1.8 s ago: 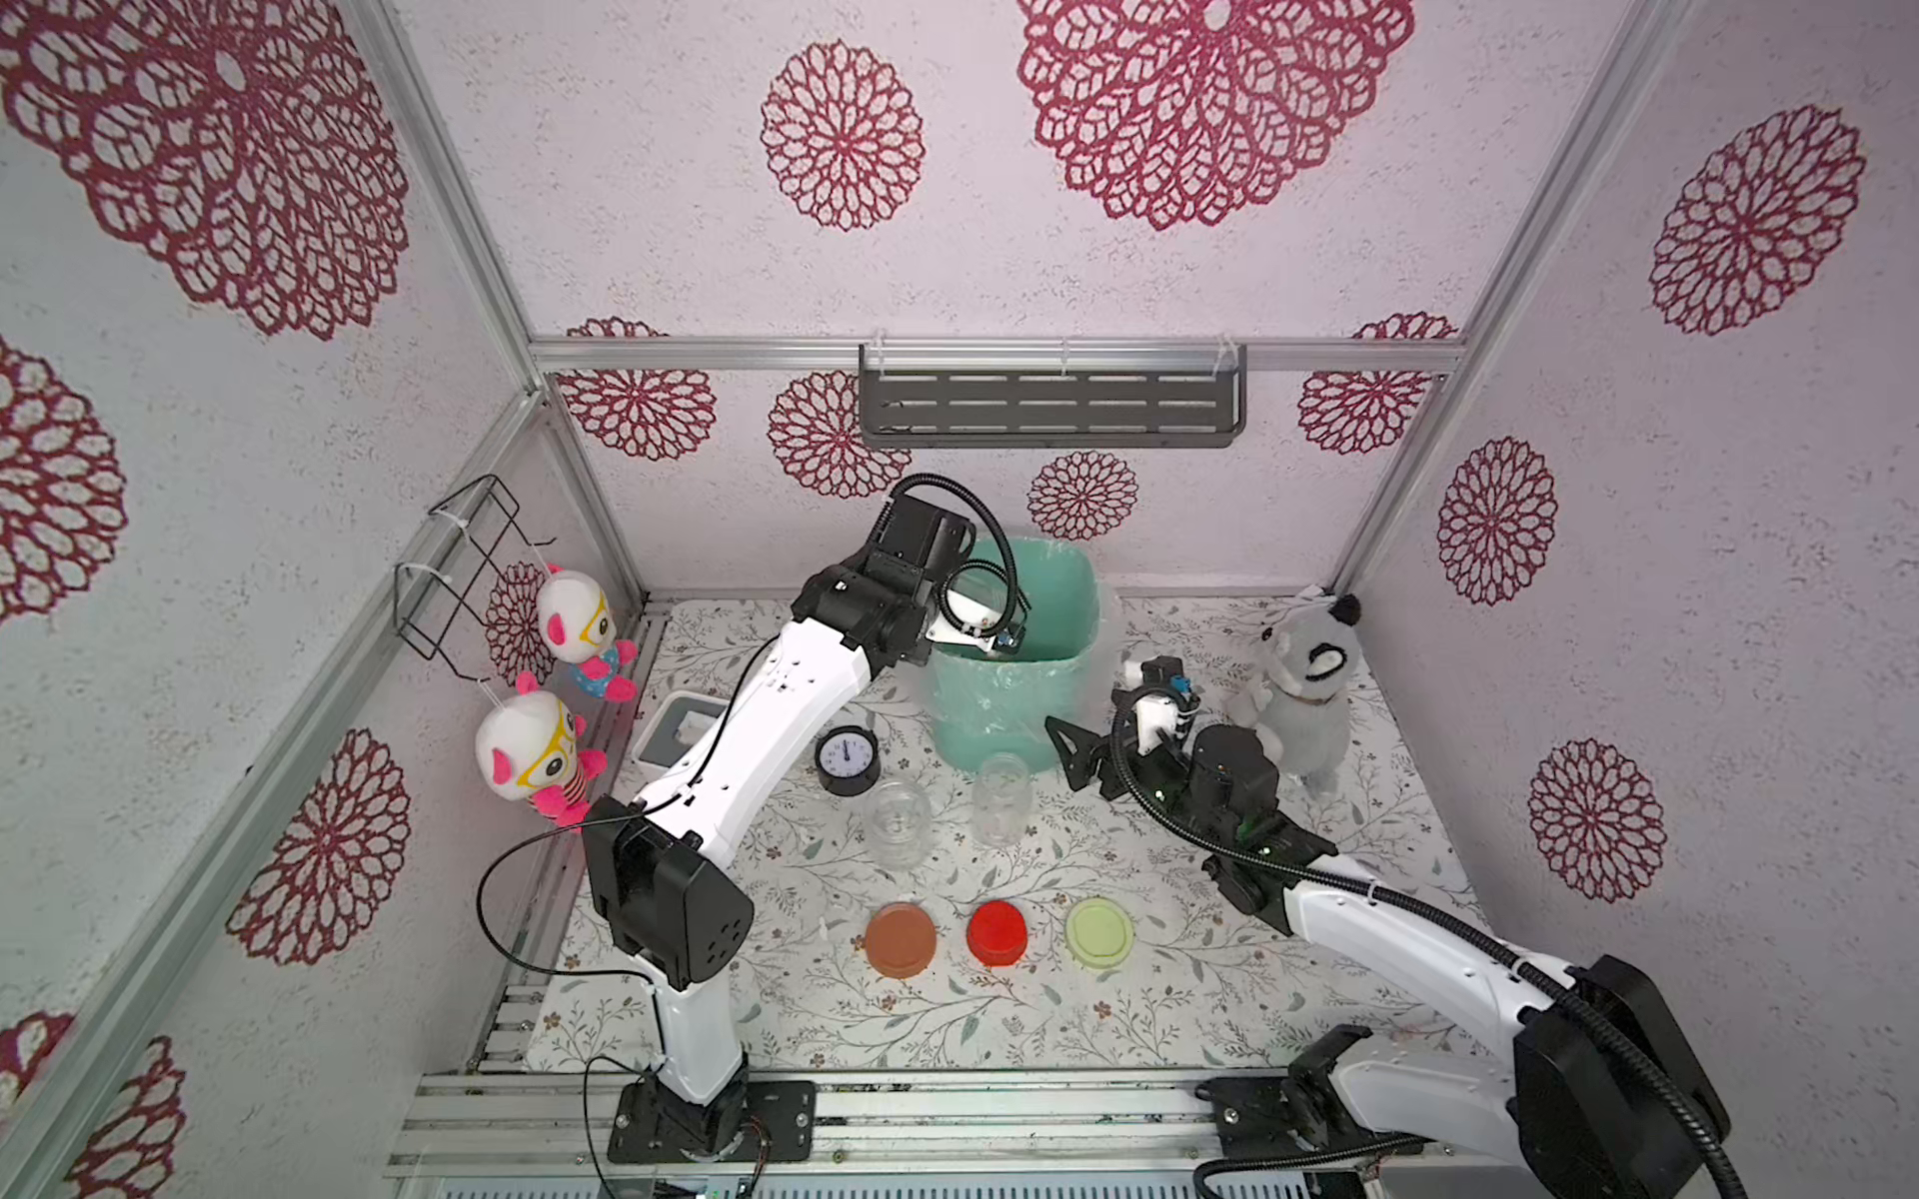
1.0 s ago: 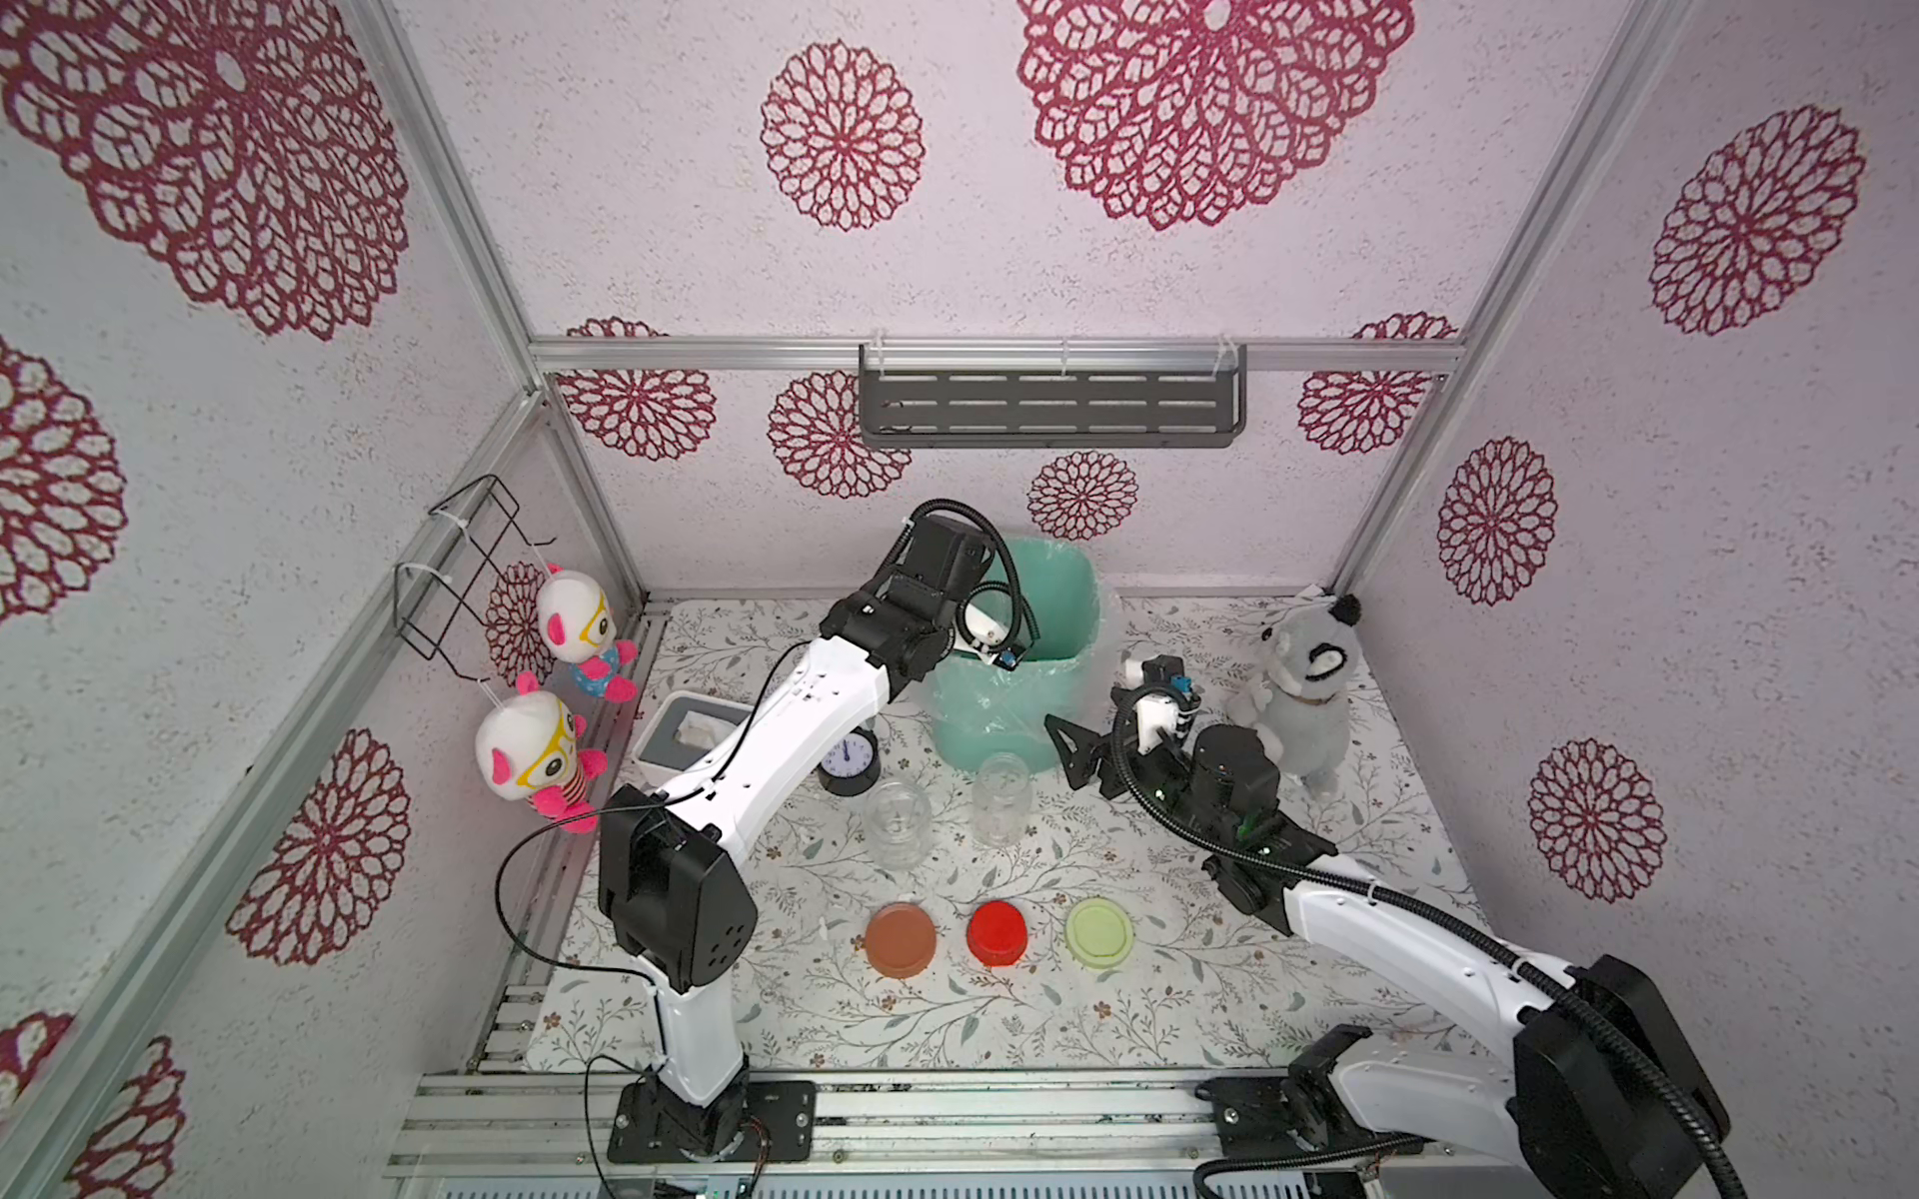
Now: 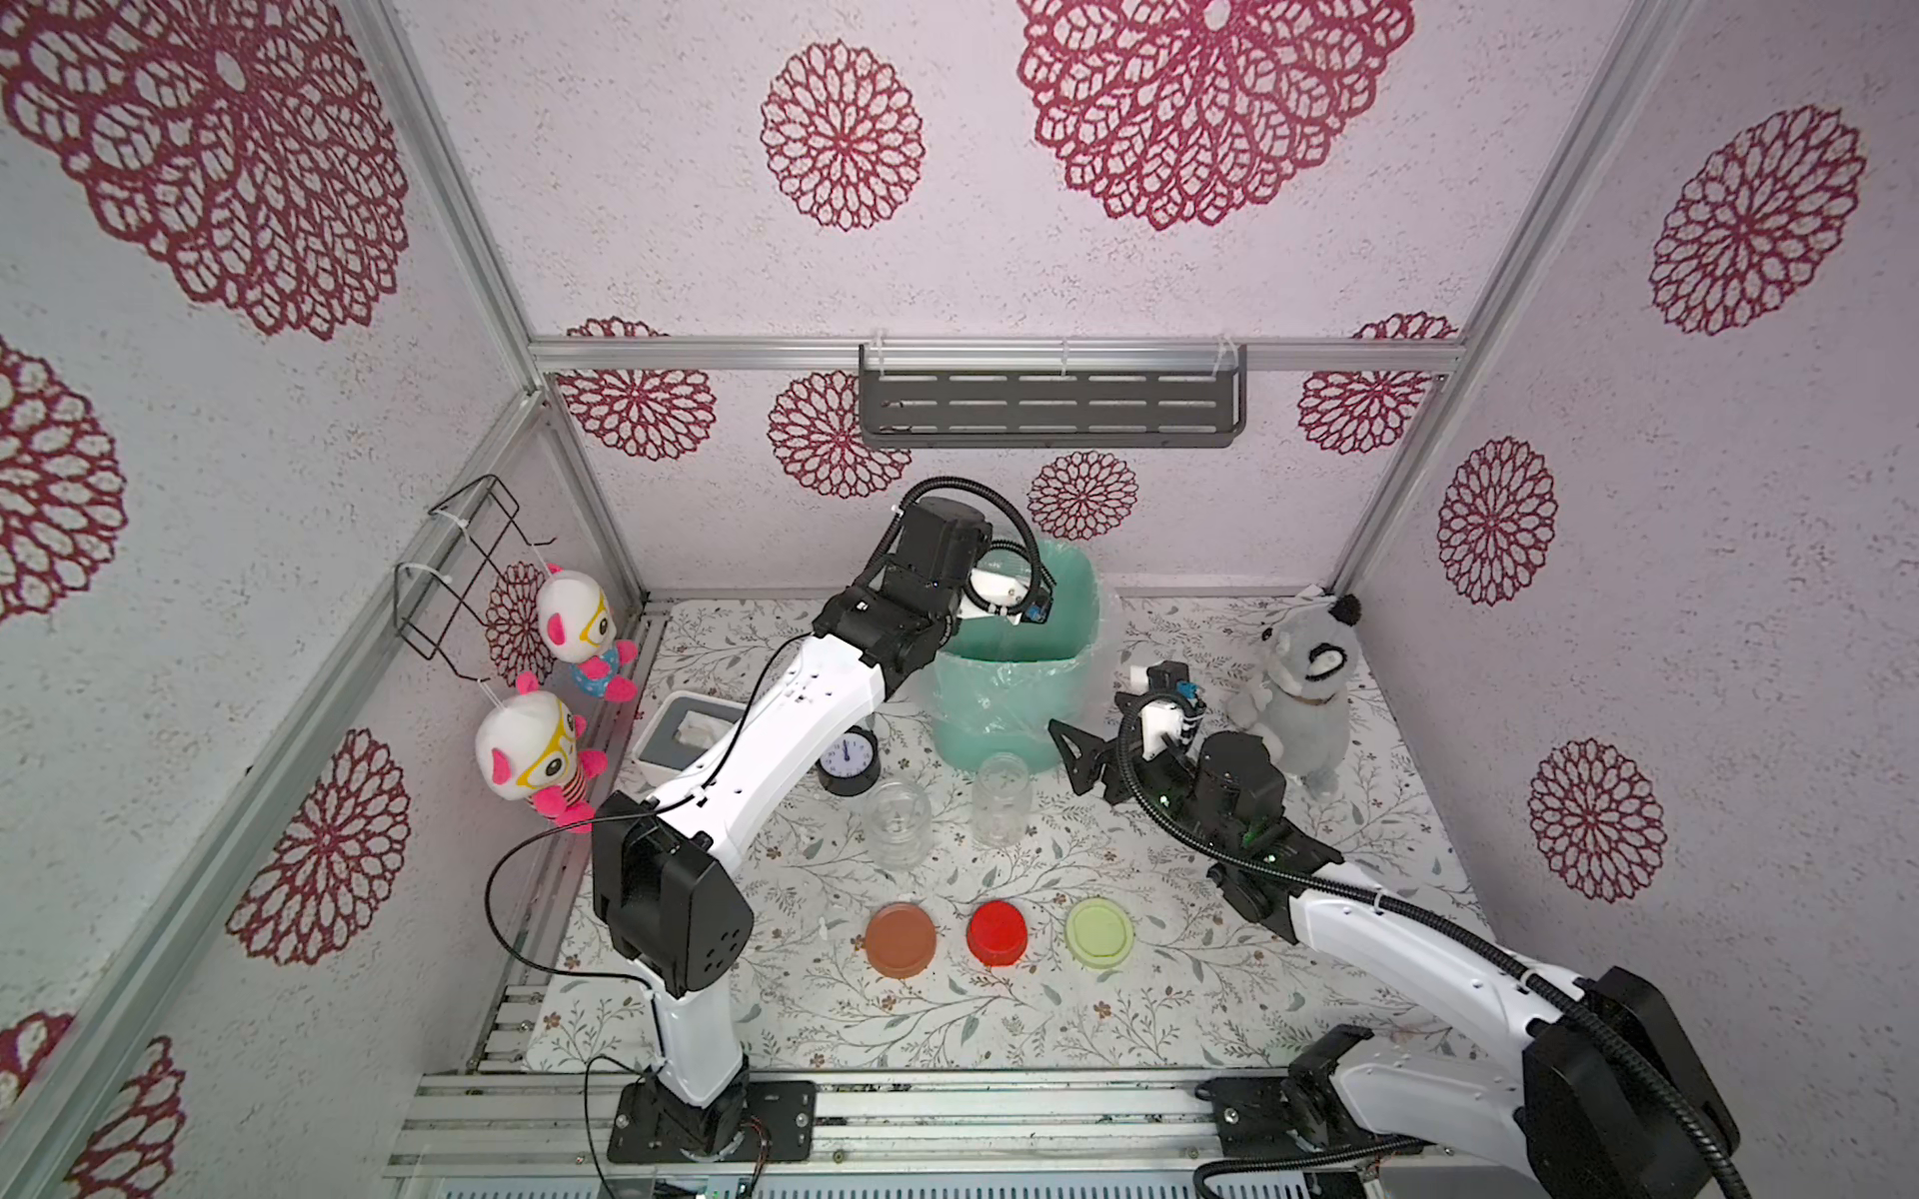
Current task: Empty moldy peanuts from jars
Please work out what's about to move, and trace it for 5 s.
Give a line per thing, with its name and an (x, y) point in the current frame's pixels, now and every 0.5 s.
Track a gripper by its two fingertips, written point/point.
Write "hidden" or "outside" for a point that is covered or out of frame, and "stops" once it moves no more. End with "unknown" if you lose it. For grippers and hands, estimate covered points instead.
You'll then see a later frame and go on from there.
clear plastic jar: (980, 611) (976, 582) (964, 564) (961, 575) (962, 601) (972, 623) (974, 623) (963, 601) (963, 608) (974, 646) (972, 663)
robot's left gripper: (953, 520)/(937, 585) (908, 530)/(943, 591) (905, 542)/(957, 592) (899, 522)/(939, 585) (903, 509)/(907, 583) (931, 520)/(897, 581) (943, 515)/(912, 578) (934, 524)/(932, 594) (920, 539)/(946, 610) (945, 613)/(965, 686) (950, 632)/(969, 707)
robot's right gripper: (1051, 725)/(1114, 698) (1052, 725)/(1114, 698) (1051, 724)/(1114, 698) (1051, 725)/(1113, 698) (1052, 734)/(1114, 707) (1056, 740)/(1118, 712) (1056, 739)/(1118, 710) (1054, 728)/(1116, 698) (1065, 689)/(1117, 649) (1054, 659)/(1087, 627) (1034, 654)/(1057, 637)

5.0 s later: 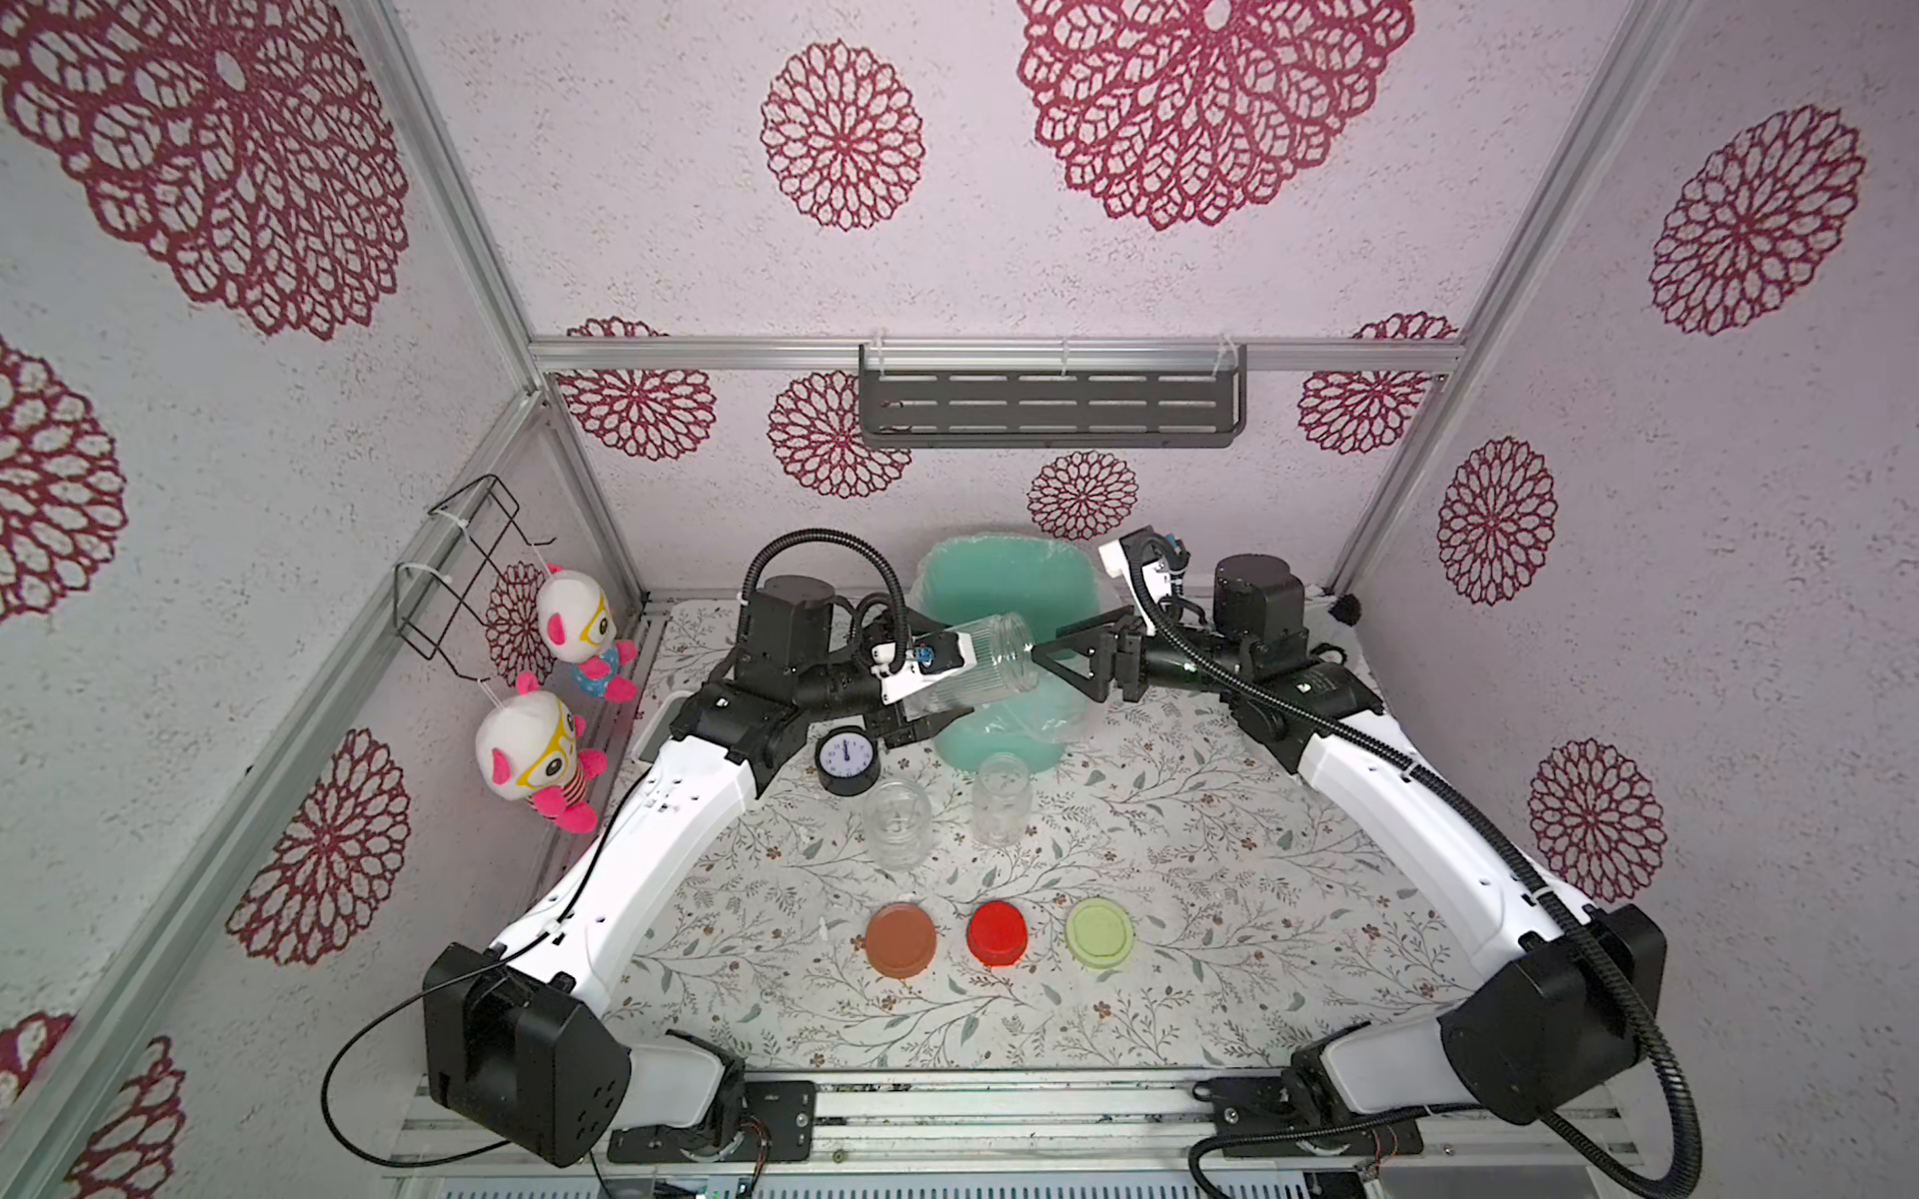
clear plastic jar: (971, 662) (974, 665) (974, 668) (978, 671) (978, 674) (980, 674) (983, 677) (992, 673) (1015, 664) (1066, 689) (1120, 754)
robot's left gripper: (950, 632)/(968, 707) (954, 635)/(971, 710) (956, 638)/(972, 713) (956, 641)/(972, 716) (956, 644)/(971, 718) (955, 646)/(971, 719) (955, 645)/(972, 721) (953, 634)/(975, 718) (941, 637)/(968, 718) (930, 649)/(964, 730) (955, 682)/(985, 766)
robot's right gripper: (1035, 652)/(1058, 635) (1021, 657)/(1038, 647) (1000, 661)/(1016, 653) (998, 661)/(1009, 655) (999, 659)/(1005, 656) (1001, 660)/(1006, 658) (1004, 660)/(1008, 657) (1013, 661)/(1017, 659) (1041, 654)/(1044, 652) (1101, 666)/(1106, 663) (1164, 741)/(1172, 738)

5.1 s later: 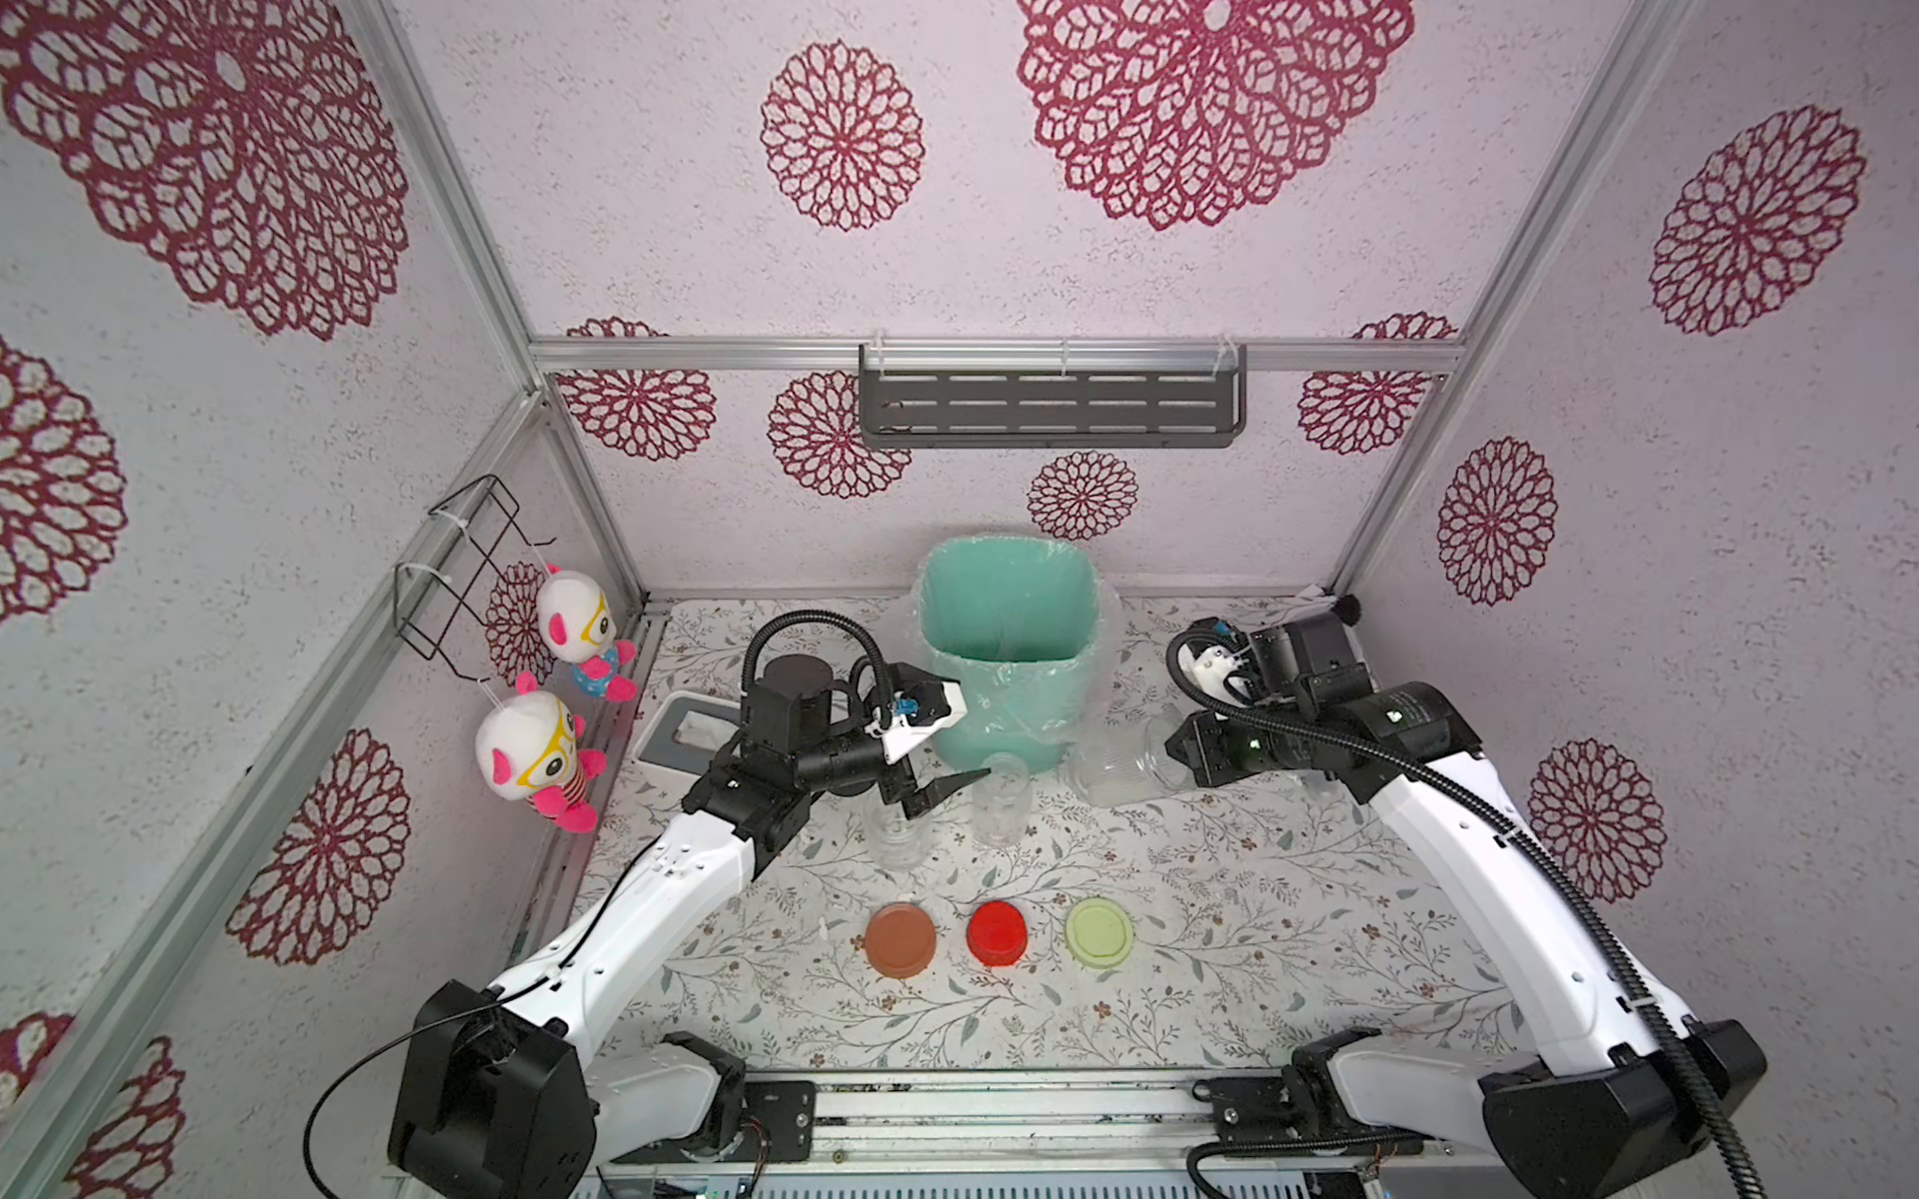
clear plastic jar: (1127, 764) (1132, 806) (1125, 804) (1120, 801) (1117, 796) stops
robot's left gripper: (959, 688)/(987, 772) (960, 712)/(984, 796) (964, 727)/(984, 811) (963, 730)/(983, 814) (963, 732)/(982, 815) (963, 732)/(982, 815) (962, 732)/(981, 816) (962, 732)/(981, 815) (919, 669)/(963, 744) (761, 652)/(840, 687) (673, 732)/(757, 731)
robot's right gripper: (1167, 749)/(1176, 747) (1174, 793)/(1184, 791) (1163, 792)/(1173, 791) (1158, 792)/(1167, 791) (1152, 786)/(1161, 785) (1151, 787)/(1163, 786) (1141, 781)/(1163, 778) (1129, 756)/(1179, 753) (1129, 708)/(1206, 699) (1191, 727)/(1277, 720) (1204, 764)/(1288, 761)

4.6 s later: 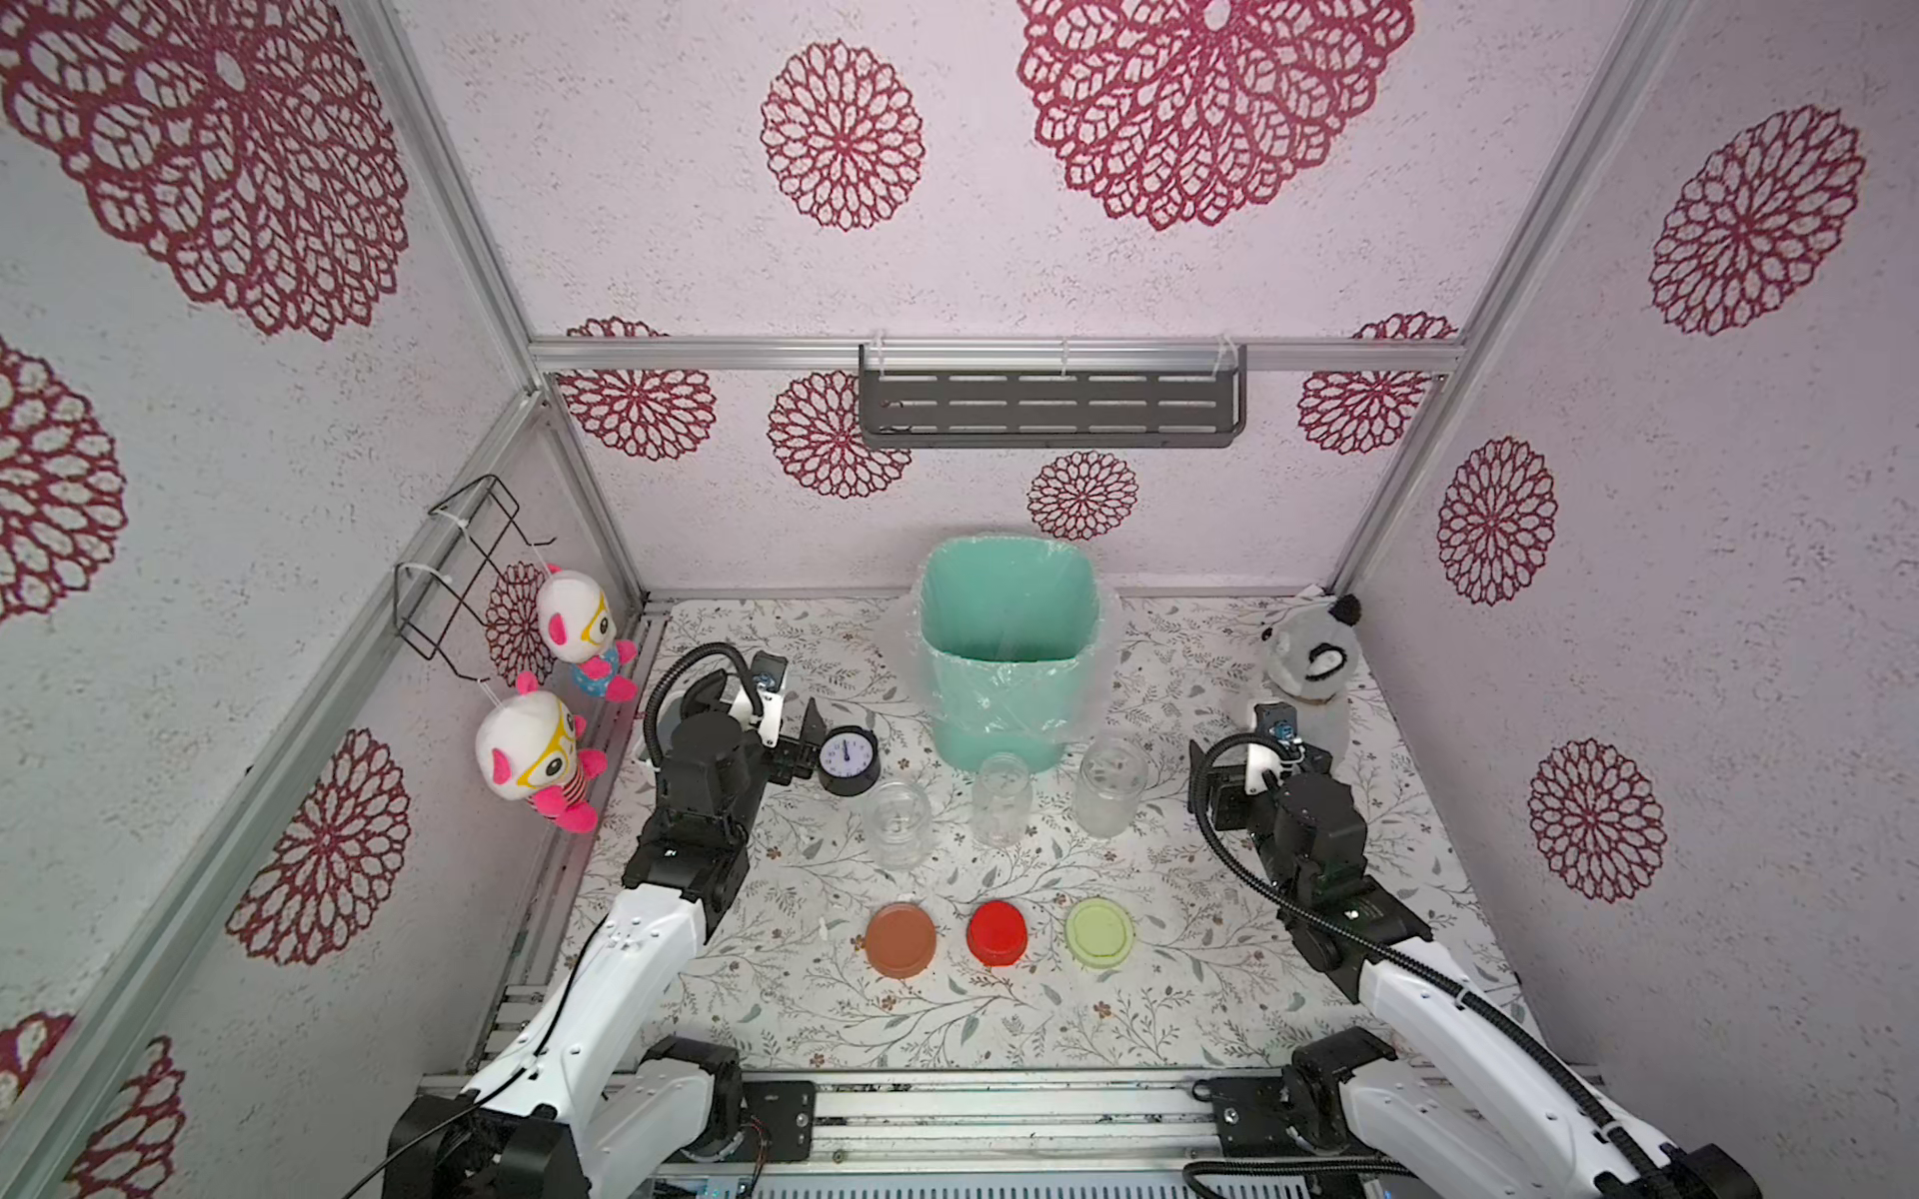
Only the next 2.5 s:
robot's left gripper: (725, 681)/(808, 703) (673, 744)/(756, 739) (685, 752)/(763, 743) (674, 745)/(751, 734) (662, 744)/(738, 728) (660, 748)/(736, 732)
robot's right gripper: (1192, 746)/(1277, 738) (1206, 769)/(1289, 766) (1211, 781)/(1292, 779) (1205, 775)/(1282, 770) (1210, 770)/(1288, 769) (1216, 756)/(1292, 756)

